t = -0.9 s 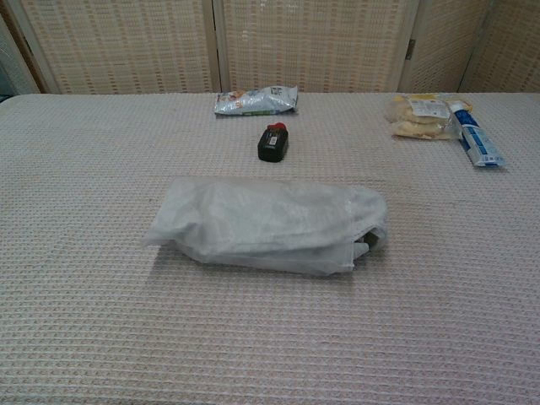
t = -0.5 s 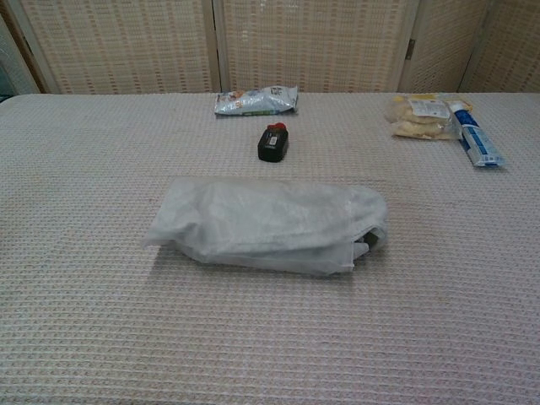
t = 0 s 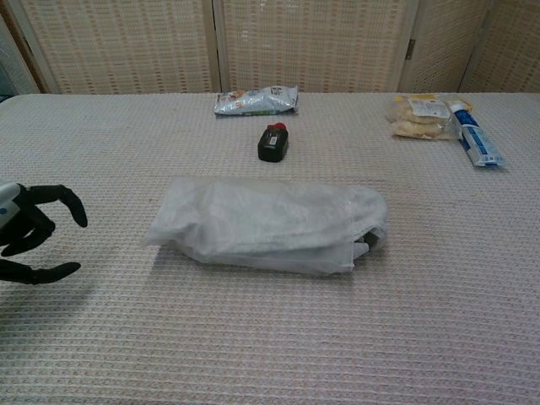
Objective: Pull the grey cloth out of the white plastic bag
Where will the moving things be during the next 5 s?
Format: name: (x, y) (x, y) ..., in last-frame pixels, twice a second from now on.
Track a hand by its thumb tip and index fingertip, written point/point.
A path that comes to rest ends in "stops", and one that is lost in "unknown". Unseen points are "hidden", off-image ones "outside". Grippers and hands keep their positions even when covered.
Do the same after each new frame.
grey cloth: (277, 224) (277, 224) (277, 224) (277, 225) (278, 226) (277, 224) (272, 222) (267, 219) stops
white plastic bag: (257, 224) (257, 224) (257, 224) (258, 225) (260, 226) (259, 224) (253, 221) (248, 217) (239, 215) stops
left robot hand: (80, 265)/(85, 225) (154, 251)/(155, 220) (155, 247)/(157, 219) (157, 236)/(155, 229) (160, 240)/(157, 233) (158, 234)/(155, 226) (152, 222)/(148, 214) (141, 210)/(138, 203) (128, 201)/(124, 194) (130, 199)/(126, 192) (136, 200)/(132, 192)
right robot hand: outside outside outside outside (524, 232)/(492, 153) (441, 240)/(416, 179) (372, 244)/(360, 202) (366, 229)/(383, 218) (394, 220)/(416, 212) (382, 221)/(405, 216) (383, 206)/(403, 202)

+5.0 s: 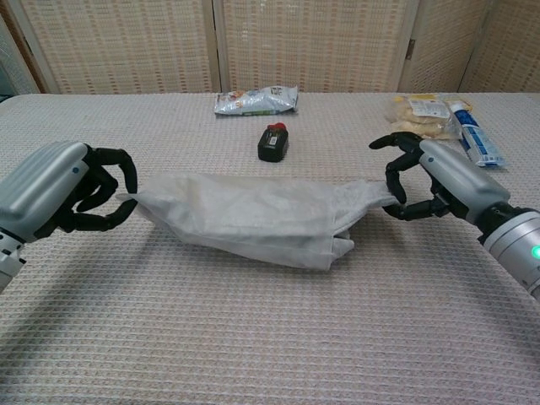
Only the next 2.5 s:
grey cloth: (264, 219) (273, 213) (340, 209) (403, 206) (408, 213) (403, 218)
white plastic bag: (241, 219) (233, 213) (187, 192) (109, 181) (103, 190) (111, 197)
left robot hand: (136, 200)/(132, 192) (121, 191)/(118, 183) (74, 174)/(72, 167) outside outside outside
right robot hand: (383, 206)/(403, 202) (420, 186)/(444, 184) (495, 153)/(521, 149) outside outside outside

